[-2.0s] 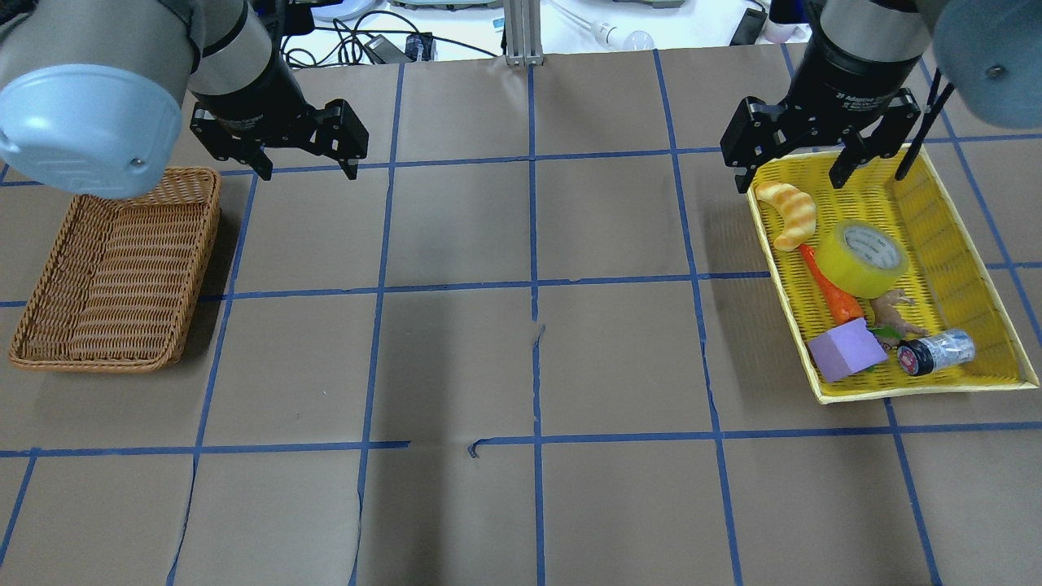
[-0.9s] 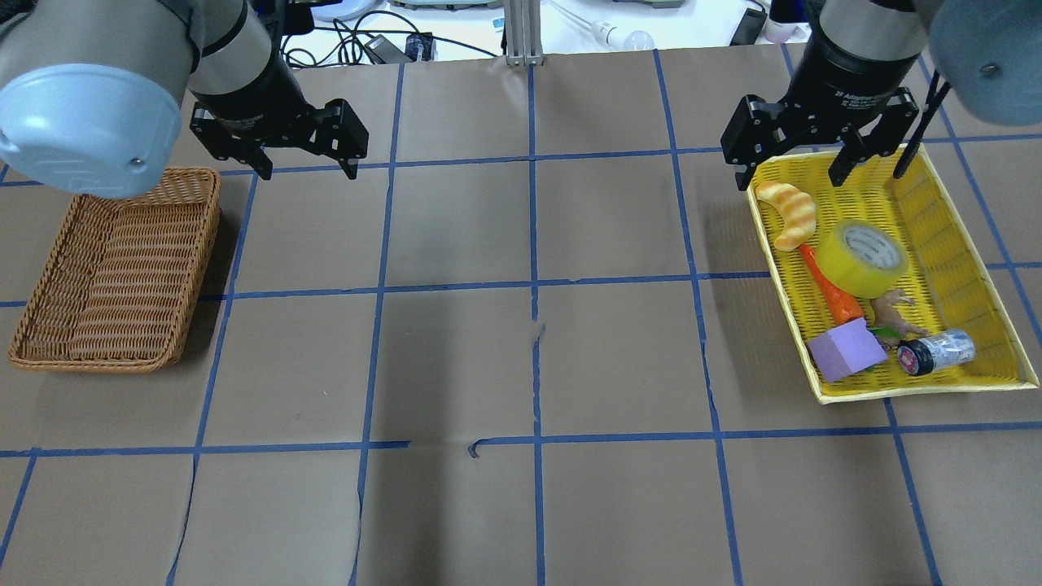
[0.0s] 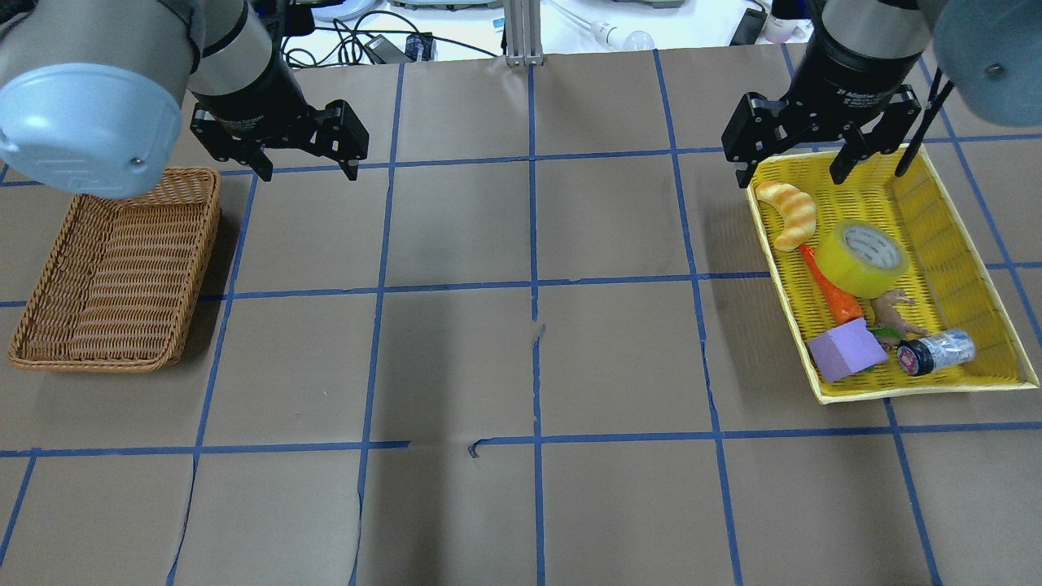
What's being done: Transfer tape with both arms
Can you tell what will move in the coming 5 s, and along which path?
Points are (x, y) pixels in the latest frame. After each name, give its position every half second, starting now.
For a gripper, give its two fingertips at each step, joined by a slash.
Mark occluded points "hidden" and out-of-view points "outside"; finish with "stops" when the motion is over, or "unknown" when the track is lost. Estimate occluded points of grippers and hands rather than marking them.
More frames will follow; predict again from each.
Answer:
yellow tape roll: (861, 259) (861, 259) (861, 259) (861, 259) (861, 259) (862, 249) (869, 220) (859, 194) (655, 242) (519, 320) (485, 357)
robot's left gripper: (273, 174)/(351, 173) (272, 182)/(351, 181) (278, 195)/(357, 192) stops
robot's right gripper: (743, 181)/(830, 177) (748, 184)/(833, 181) (818, 178)/(896, 180) (827, 198)/(893, 199) (810, 230)/(871, 233) (814, 251)/(850, 255) (838, 224)/(853, 225) (757, 178)/(773, 182) (575, 225)/(590, 231) (479, 308)/(491, 314) (454, 329)/(469, 338)

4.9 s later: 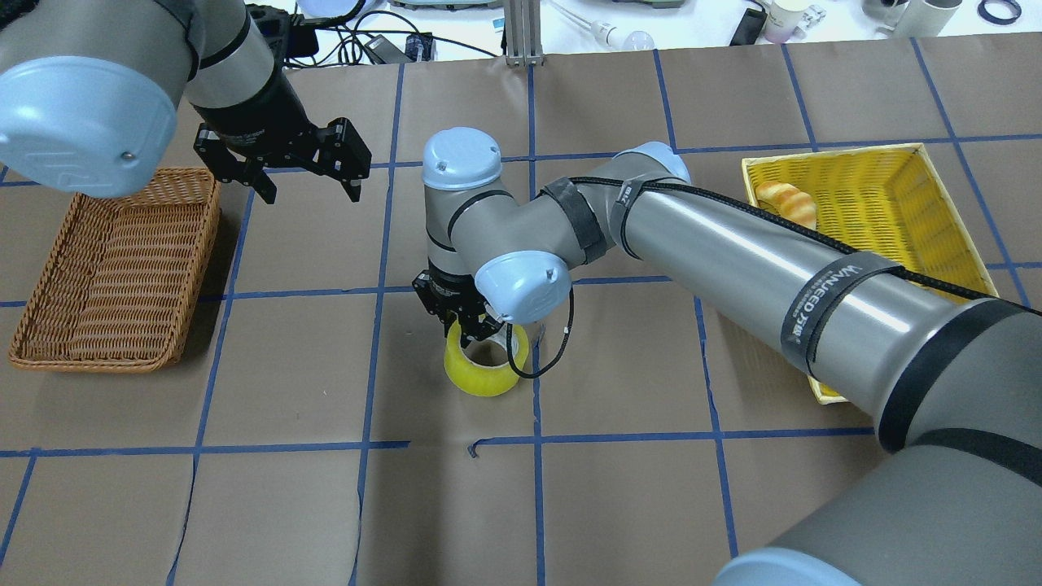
yellow tape roll: (485, 356) (484, 358) (484, 358) (484, 358) (484, 358) (484, 358) (484, 358) (484, 358) (489, 352) (433, 319) (371, 284)
robot's left gripper: (276, 196)/(354, 194) (277, 196)/(354, 194) (288, 221)/(365, 218) (329, 256)/(403, 258) (387, 287)/(455, 286) (419, 311)/(479, 309) (425, 323)/(482, 322) (429, 343)/(486, 343) (446, 346)/(474, 347) (439, 332)/(453, 332) (334, 276)/(348, 277)
robot's right gripper: (455, 332)/(469, 340) (472, 271)/(520, 296) (621, 209)/(691, 223) (713, 186)/(795, 188) (725, 186)/(809, 181) (735, 188)/(818, 179) stops

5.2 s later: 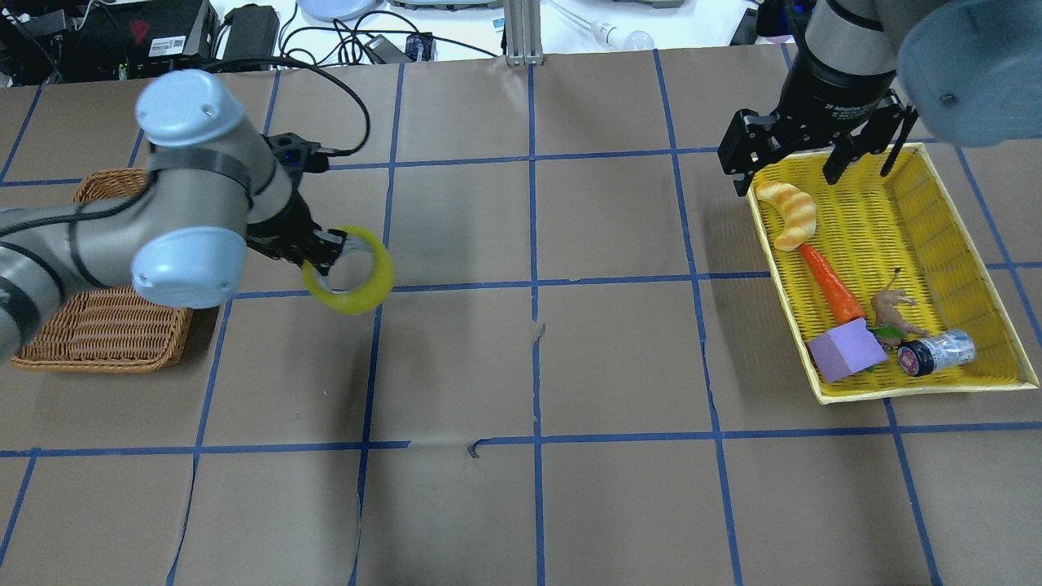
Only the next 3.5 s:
yellow tape roll: (347, 270) (144, 271) (105, 279) (122, 274) stops
robot's left gripper: (266, 257)/(281, 258) (91, 274)/(105, 276) (58, 267)/(71, 269) (81, 265)/(95, 268) (34, 229)/(91, 242) (80, 190)/(148, 195) (154, 185)/(230, 180) (209, 175)/(292, 169)
robot's right gripper: (742, 189)/(824, 179) (740, 190)/(822, 179) (739, 188)/(822, 177) (740, 186)/(822, 175) (742, 187)/(825, 176) (752, 215)/(839, 205) stops

